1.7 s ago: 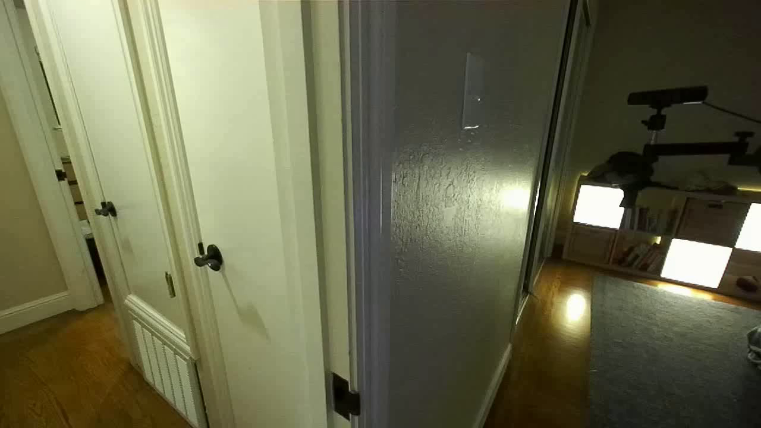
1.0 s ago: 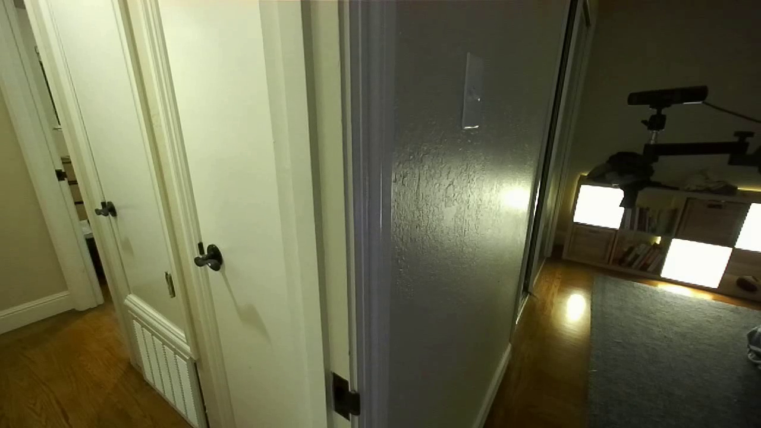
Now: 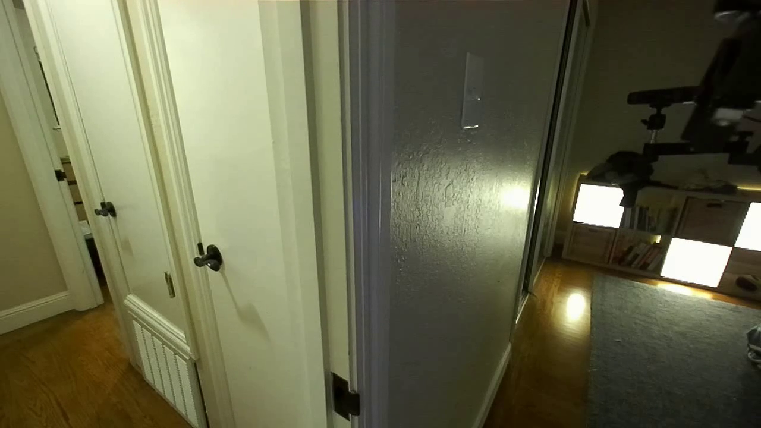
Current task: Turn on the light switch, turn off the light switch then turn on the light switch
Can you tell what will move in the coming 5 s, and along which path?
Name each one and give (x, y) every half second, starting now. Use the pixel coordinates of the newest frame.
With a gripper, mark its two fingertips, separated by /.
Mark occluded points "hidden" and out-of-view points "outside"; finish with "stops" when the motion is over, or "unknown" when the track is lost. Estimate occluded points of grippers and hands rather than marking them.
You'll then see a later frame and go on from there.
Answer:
gripper: (691, 141)/(705, 151) (632, 150)/(627, 161) (621, 146)/(614, 156) (560, 130)/(542, 134) (528, 125)/(508, 130) (505, 113)/(489, 116) (491, 105)/(476, 108) (481, 110)/(474, 112) (479, 111)/(478, 111) (480, 102)/(479, 102) (482, 87)/(480, 87)

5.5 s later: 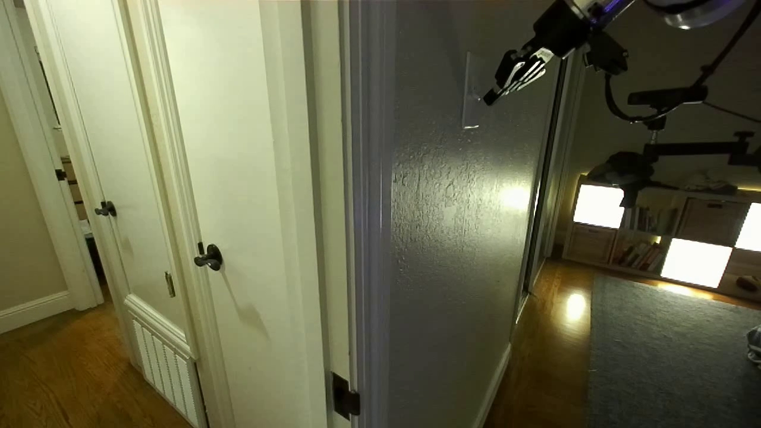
gripper: (488, 103)/(486, 103) (484, 105)/(483, 105) (483, 106)/(482, 106) (484, 103)/(483, 103) (495, 79)/(494, 78) (504, 113)/(503, 113) (506, 109)/(505, 109) (500, 88)/(499, 88) (493, 76)/(492, 75) (484, 81)/(483, 81) (479, 85)/(478, 85)

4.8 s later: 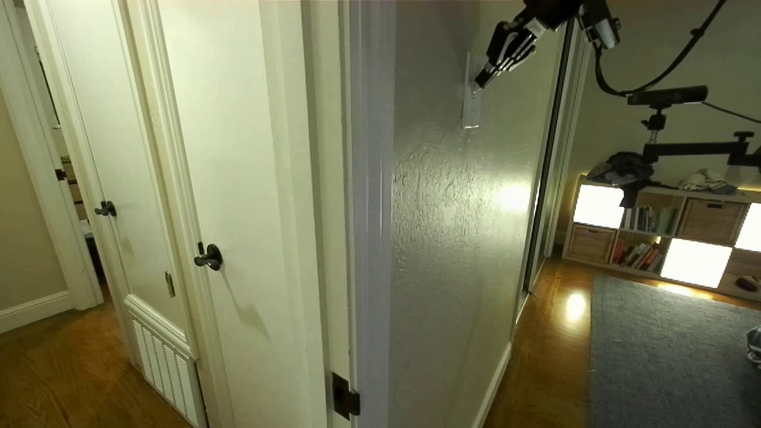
gripper: (480, 85)/(478, 84) (481, 96)/(480, 96) (481, 99)/(480, 99) (491, 109)/(490, 109) (495, 114)/(493, 114) (494, 112)/(493, 111) (484, 109)/(483, 108) (480, 111)/(479, 110) (482, 99)/(481, 98) (486, 99)/(485, 99) (509, 146)/(508, 145)

